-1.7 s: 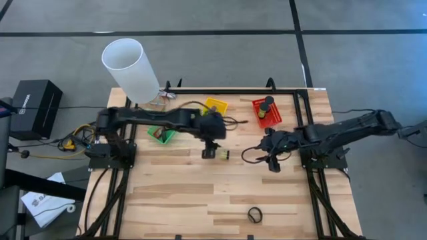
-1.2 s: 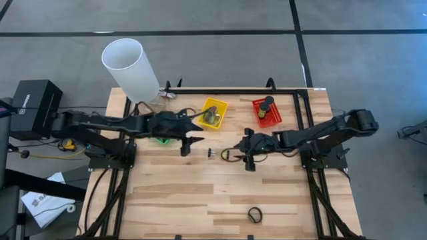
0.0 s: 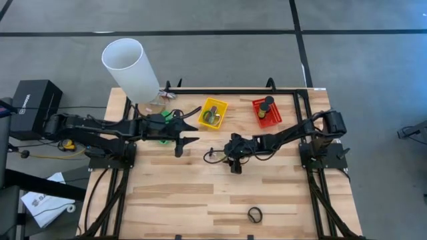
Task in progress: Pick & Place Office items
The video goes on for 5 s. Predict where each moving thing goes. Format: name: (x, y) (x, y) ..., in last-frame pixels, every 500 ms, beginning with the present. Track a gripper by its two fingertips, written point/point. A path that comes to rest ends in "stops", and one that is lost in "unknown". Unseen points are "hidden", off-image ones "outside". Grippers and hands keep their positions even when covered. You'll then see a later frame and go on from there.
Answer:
robot's right gripper: (223, 162)/(223, 151) (227, 162)/(227, 152) (225, 161)/(226, 152) (231, 161)/(231, 152) (256, 149)/(255, 140) (285, 124)/(283, 115) (287, 112)/(281, 106) (284, 113)/(278, 108) (281, 118)/(273, 110) (283, 116)/(276, 108) (280, 132)/(279, 121)

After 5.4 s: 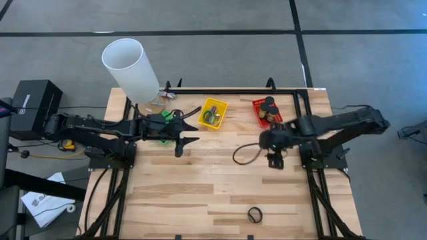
black wristband: (255, 215) (255, 215) (255, 215) (255, 215) hidden hidden hidden (254, 157) (254, 146) (244, 134) (234, 124)
robot's right gripper: (266, 155)/(267, 143) (258, 189)/(257, 177) (258, 215)/(255, 204) (254, 210)/(253, 202) (252, 207)/(252, 202) (248, 204)/(248, 203) (250, 191)/(250, 191) (249, 164)/(249, 163) (258, 140)/(258, 140) (252, 128)/(252, 128) (230, 122)/(231, 122)

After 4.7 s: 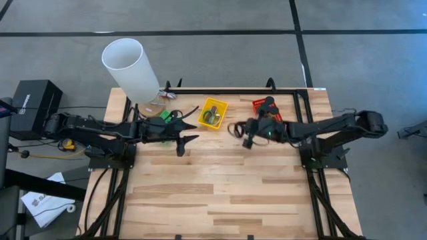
black wristband: (240, 129) (229, 121) (219, 112) stops
robot's left gripper: (197, 128)/(199, 135) (197, 128)/(199, 136) (194, 133)/(196, 139) (192, 135)/(195, 141) (191, 132)/(194, 138) (186, 130)/(189, 135) (170, 129)/(173, 132) (157, 129)/(159, 130) (165, 134)/(165, 134) (169, 122)/(169, 122) (186, 120)/(186, 120)
robot's right gripper: (238, 125)/(239, 124) (226, 118)/(226, 118) (212, 104)/(212, 104) (211, 104)/(213, 101) (212, 107)/(215, 101) (213, 111)/(215, 106) (224, 112)/(226, 106) (231, 115)/(233, 109) (229, 119)/(231, 113) stops

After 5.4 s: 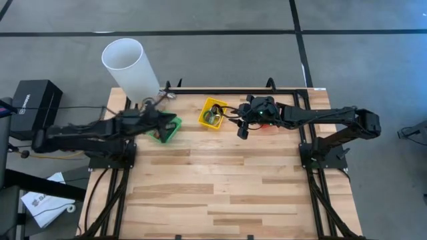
robot's left gripper: (177, 115)/(177, 115) (165, 123)/(165, 123) (167, 129)/(167, 129) (171, 132)/(171, 132) stops
robot's right gripper: (229, 119)/(231, 113) (229, 119)/(231, 113) (229, 119)/(231, 113) (229, 119)/(231, 113) (227, 118)/(229, 111) (240, 115)/(241, 108) (262, 124)/(262, 116) (268, 132)/(267, 125) (272, 140)/(271, 133) stops

